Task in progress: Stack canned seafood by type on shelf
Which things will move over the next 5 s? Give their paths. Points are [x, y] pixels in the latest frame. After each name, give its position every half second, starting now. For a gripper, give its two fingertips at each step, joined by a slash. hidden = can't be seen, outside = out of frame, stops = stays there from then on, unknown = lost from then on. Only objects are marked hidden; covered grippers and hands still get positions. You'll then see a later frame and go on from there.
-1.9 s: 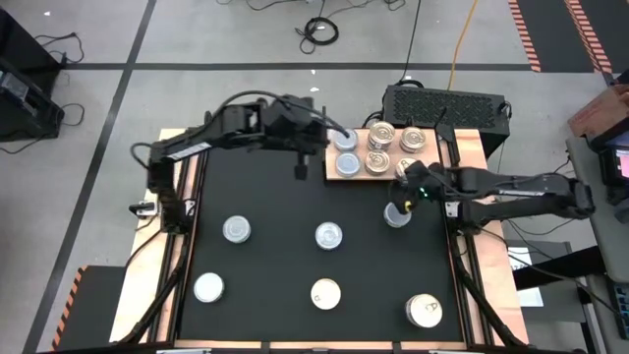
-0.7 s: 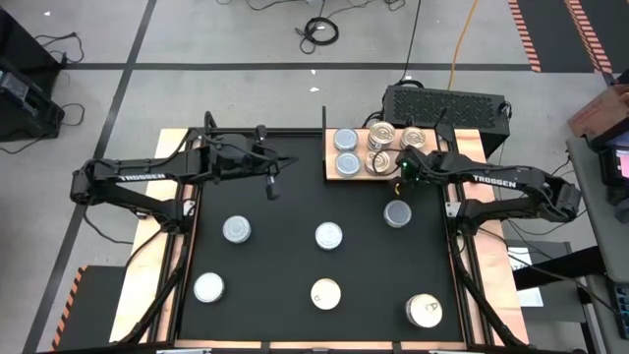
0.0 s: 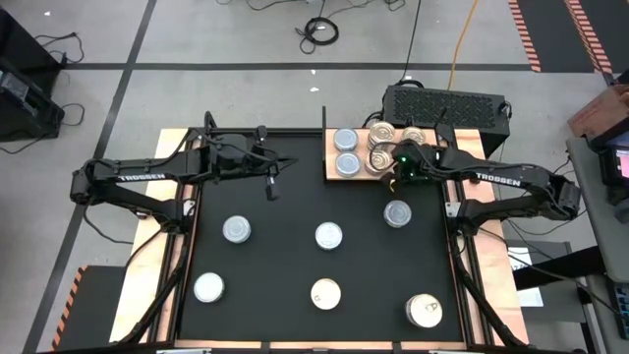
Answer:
left gripper: [298, 161]/[298, 158] [298, 162]/[298, 160] [298, 163]/[298, 161] [298, 164]/[298, 161] [298, 169]/[298, 166] [298, 180]/[298, 177] [299, 191]/[299, 188] [300, 221]/[300, 218] [301, 255]/[301, 252] [306, 273]/[306, 270] [315, 266]/[318, 262]
right gripper: [397, 171]/[397, 165] [393, 171]/[393, 165] [388, 170]/[388, 164] [390, 170]/[390, 164] [390, 172]/[391, 165] [388, 177]/[389, 166] [386, 182]/[388, 168] [382, 216]/[388, 194] [378, 257]/[389, 226] [377, 280]/[392, 244] [382, 276]/[396, 238]

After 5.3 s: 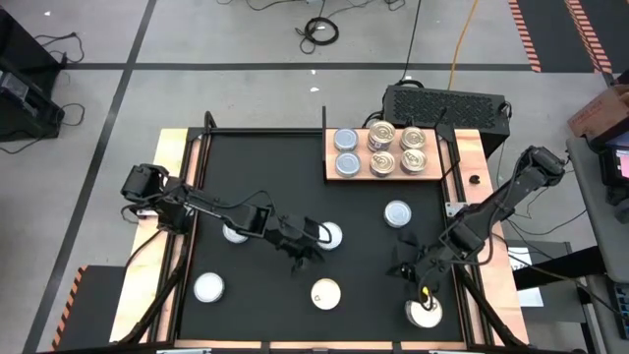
gold pull-tab can: [325, 293] [325, 293] [325, 295] [325, 298] [323, 297] [321, 296] [337, 271] [355, 234] [377, 179] [394, 157] [388, 158]
left gripper: [321, 262]/[324, 258] [319, 272]/[330, 264] [315, 288]/[335, 276] [313, 295]/[334, 284] [311, 294]/[333, 283] [310, 293]/[331, 282] [325, 269]/[346, 258] [343, 235]/[361, 221] [365, 184]/[375, 165] [382, 164]/[389, 143] [378, 166]/[385, 144]
right gripper: [385, 273]/[399, 235] [383, 273]/[397, 234] [382, 273]/[396, 235] [381, 273]/[396, 235] [381, 273]/[396, 235] [380, 272]/[396, 235] [382, 264]/[400, 226] [385, 253]/[406, 217] [390, 239]/[415, 207] [392, 234]/[419, 204] [394, 233]/[420, 204]

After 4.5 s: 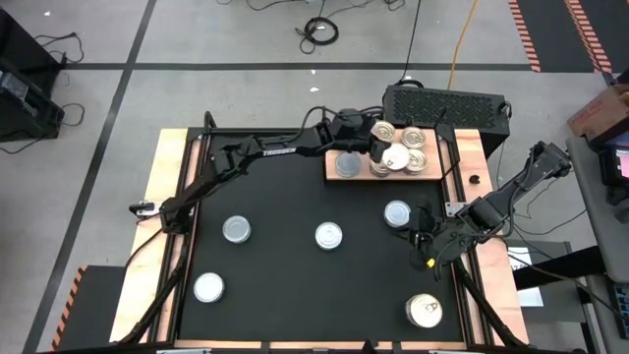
left gripper: [383, 164]/[390, 143] [378, 166]/[384, 144] [376, 166]/[382, 144] [375, 167]/[383, 139] [377, 160]/[385, 134] [357, 188]/[364, 164] [318, 216]/[318, 196] [305, 237]/[308, 226] [310, 257]/[317, 251] [354, 274]/[363, 268] [370, 275]/[377, 268]
right gripper: [392, 234]/[419, 204] [394, 233]/[420, 204] [394, 233]/[421, 204] [394, 234]/[420, 204] [393, 239]/[418, 207] [386, 252]/[407, 217] [380, 280]/[392, 243] [386, 296]/[392, 260] [396, 310]/[401, 275] [415, 327]/[427, 290] [418, 331]/[432, 293]

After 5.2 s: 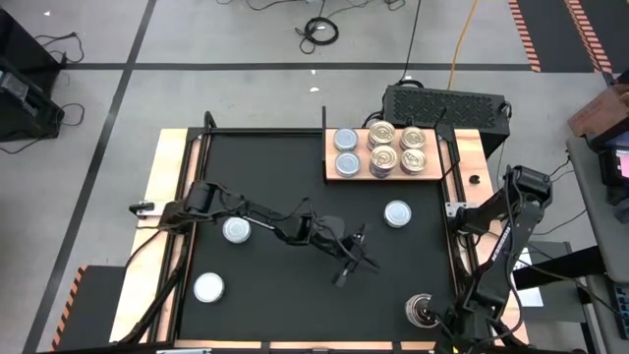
gold can with blue label: [425, 311] [425, 311] [425, 311] [424, 310] [422, 309] [422, 310] [421, 307] [420, 300] [420, 291] [416, 282] [401, 264]
left gripper: [374, 274]/[380, 267] [389, 279]/[395, 272] [404, 284]/[410, 276] [411, 291]/[417, 283] [412, 297]/[418, 290] [412, 299]/[418, 291] [412, 298]/[418, 290] [413, 292]/[419, 284] [415, 281]/[421, 273] [411, 273]/[417, 265] [400, 260]/[413, 246]
right gripper: [418, 331]/[432, 294] [416, 331]/[430, 293] [415, 330]/[428, 292] [414, 329]/[428, 291] [414, 327]/[428, 292] [417, 325]/[428, 296] [417, 322]/[428, 294] [418, 315]/[429, 287] [418, 305]/[430, 279] [413, 296]/[427, 271] [398, 278]/[413, 254]

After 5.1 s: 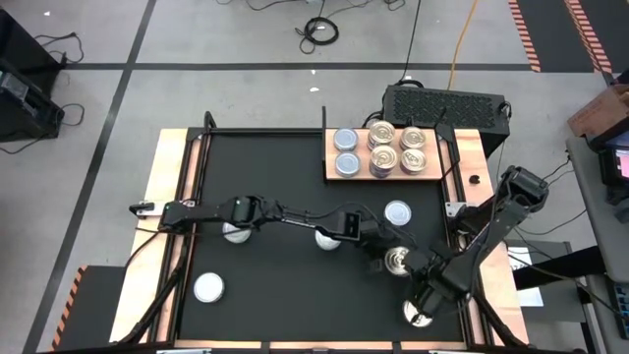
gold can with blue label: [398, 261] [392, 258] [393, 258] [393, 258] [393, 258] [393, 258] [392, 256] [389, 253] [393, 245] [406, 225] [410, 187]
left gripper: [398, 258]/[413, 242] [381, 256]/[407, 237] [382, 260]/[412, 235] [384, 264]/[415, 234] [385, 265]/[414, 236] [385, 265]/[409, 241] [383, 262]/[403, 245] [379, 258]/[399, 242] [382, 248]/[401, 233] [395, 229]/[411, 213] [400, 193]/[409, 174]
right gripper: [395, 274]/[410, 251] [390, 276]/[417, 243] [406, 280]/[434, 248] [419, 282]/[447, 252] stops

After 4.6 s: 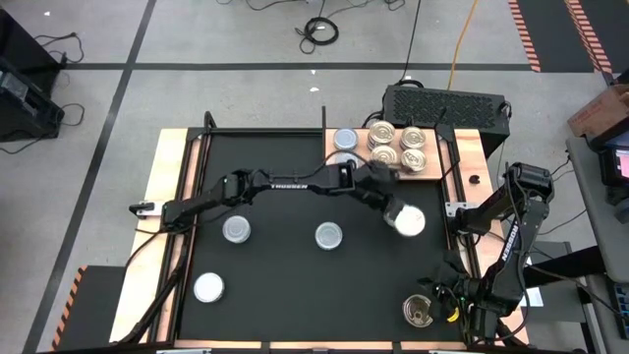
gold can with blue label: [409, 220] [410, 178] [413, 154] [417, 156] [422, 157] [420, 156] [419, 156] [420, 156] [421, 156] hidden hidden
left gripper: [398, 225]/[413, 208] [401, 185]/[408, 165] [402, 160]/[404, 138] [400, 158]/[401, 133] [398, 155]/[397, 129] [398, 157]/[399, 132] [407, 169]/[410, 139] [375, 157]/[380, 131] [322, 137]/[328, 122] [290, 199]/[286, 181] [297, 210]/[294, 193]
right gripper: [418, 282]/[447, 252] [418, 279]/[447, 249] [418, 275]/[447, 247] [416, 272]/[445, 246] [414, 269]/[444, 245] [414, 269]/[444, 245] [414, 269]/[444, 244] [410, 251]/[439, 228] [419, 169]/[442, 148] [394, 149]/[406, 131] [402, 156]/[416, 139]

